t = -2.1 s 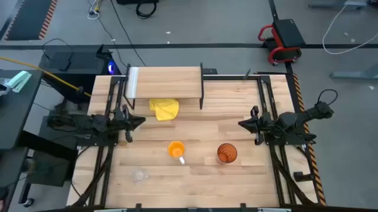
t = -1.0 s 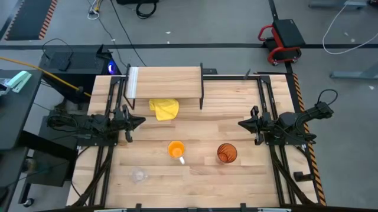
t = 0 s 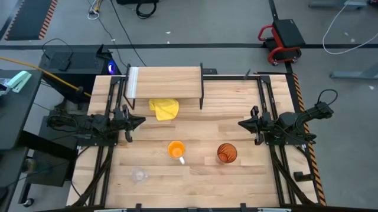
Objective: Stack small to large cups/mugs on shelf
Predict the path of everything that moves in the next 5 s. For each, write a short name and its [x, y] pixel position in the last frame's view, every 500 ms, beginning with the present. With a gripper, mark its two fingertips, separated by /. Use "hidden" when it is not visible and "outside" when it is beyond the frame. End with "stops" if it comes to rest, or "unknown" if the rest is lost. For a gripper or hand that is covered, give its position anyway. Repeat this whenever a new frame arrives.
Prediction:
robot's left gripper: [146, 118]/[146, 119] [146, 118]/[146, 119] [145, 123]/[144, 124] [137, 128]/[137, 128] [152, 139]/[152, 139] [147, 142]/[147, 142] [138, 149]/[138, 149] [128, 164]/[128, 164] [127, 166]/[128, 167] [128, 170]/[129, 170] [130, 167]/[133, 168]
robot's right gripper: [238, 123]/[238, 123] [239, 123]/[239, 122] [242, 119]/[242, 118] [245, 116]/[245, 116] [244, 117]/[244, 116] [245, 122]/[244, 122] [238, 127]/[238, 126] [237, 129]/[237, 127] [234, 134]/[234, 132] stops

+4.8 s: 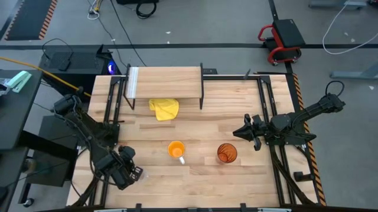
small clear glass cup: [139, 175] [139, 175] [139, 175] [140, 176] hidden hidden hidden hidden hidden [158, 108] [147, 95]
robot's left gripper: [130, 168]/[131, 169] [131, 166]/[134, 167] [134, 163]/[137, 165] [135, 168]/[137, 170] [135, 168]/[138, 170] [135, 169]/[137, 170] [139, 163]/[139, 163] [141, 155]/[141, 155] [142, 144]/[142, 144] [148, 110]/[148, 110] [139, 87]/[139, 87]

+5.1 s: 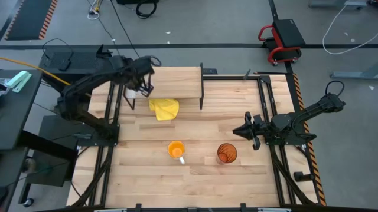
robot's left gripper: [137, 85]/[137, 85] [132, 80]/[132, 80] [135, 80]/[135, 80] [136, 80]/[136, 80] [135, 78]/[138, 79] [131, 74]/[134, 76] [130, 75]/[132, 77] [125, 80]/[127, 81] [128, 85]/[129, 86] [136, 88]/[137, 88] [137, 83]/[137, 83]
robot's right gripper: [233, 133]/[232, 131] [232, 132]/[232, 130] [232, 129]/[231, 128] [232, 130]/[231, 128] [232, 130]/[231, 128] [232, 119]/[232, 117] [216, 92]/[216, 91] [183, 77]/[183, 76] [170, 65]/[170, 65] [167, 70]/[167, 70] [170, 76]/[170, 76]

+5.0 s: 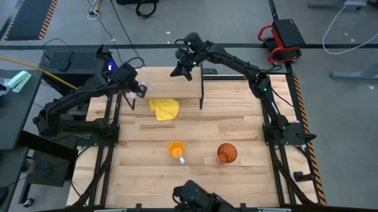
robot's left gripper: [137, 83]/[137, 83] [132, 78]/[132, 78] [135, 72]/[135, 72] [137, 74]/[138, 75] [138, 76]/[139, 77] [136, 75]/[137, 75] [132, 72]/[132, 73] [136, 79]/[137, 79] [141, 84]/[142, 84] [144, 98]/[145, 98] [149, 109]/[149, 109]
robot's right gripper: [170, 76]/[170, 76] [164, 85]/[164, 85] [161, 82]/[161, 82] [162, 80]/[162, 80] [164, 81]/[164, 81] [165, 84]/[165, 83] [159, 79]/[159, 79] [166, 86]/[166, 86] [176, 93]/[176, 93] [185, 106]/[185, 106] [194, 120]/[194, 120]

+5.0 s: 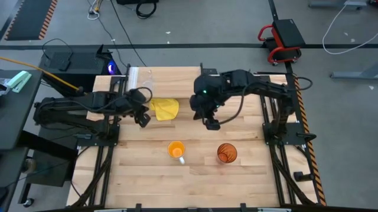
robot's left gripper: [149, 109]/[149, 109] [152, 111]/[152, 112] [159, 123]/[159, 124] [163, 138]/[163, 139] [167, 149]/[168, 150] [169, 143]/[170, 144] [171, 140]/[172, 141] [173, 141]/[174, 142] [172, 144]/[173, 145] [171, 148]/[171, 148] [170, 155]/[170, 155]
robot's right gripper: [194, 120]/[194, 120] [215, 121]/[215, 121] [218, 128]/[218, 127] [204, 137]/[204, 136] [194, 158]/[194, 158] [189, 165]/[188, 165] [184, 168]/[184, 168] [182, 163]/[182, 163] [182, 157]/[182, 156] [184, 155]/[184, 155] [188, 143]/[188, 143]

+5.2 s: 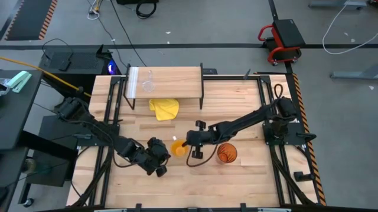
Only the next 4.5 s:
orange mug with white handle: [180, 148] [180, 148] [180, 149] [180, 149] [180, 149] [180, 149] [180, 149] [180, 148] [181, 143] [181, 120]
robot's left gripper: [171, 156]/[171, 156] [171, 155]/[171, 156] [174, 155]/[174, 155] [168, 138]/[169, 139] [169, 140]/[172, 143] [173, 142]/[175, 145] [173, 142]/[176, 145] [175, 141]/[176, 143] [177, 138]/[178, 139] [175, 115]/[176, 115]
robot's right gripper: [189, 141]/[189, 141] [188, 144]/[188, 144] [195, 144]/[195, 143] [203, 141]/[204, 138] [204, 142]/[204, 138] [204, 142]/[204, 138] [204, 142]/[204, 138] [204, 142]/[204, 138] [204, 142]/[204, 138] [208, 141]/[208, 138]

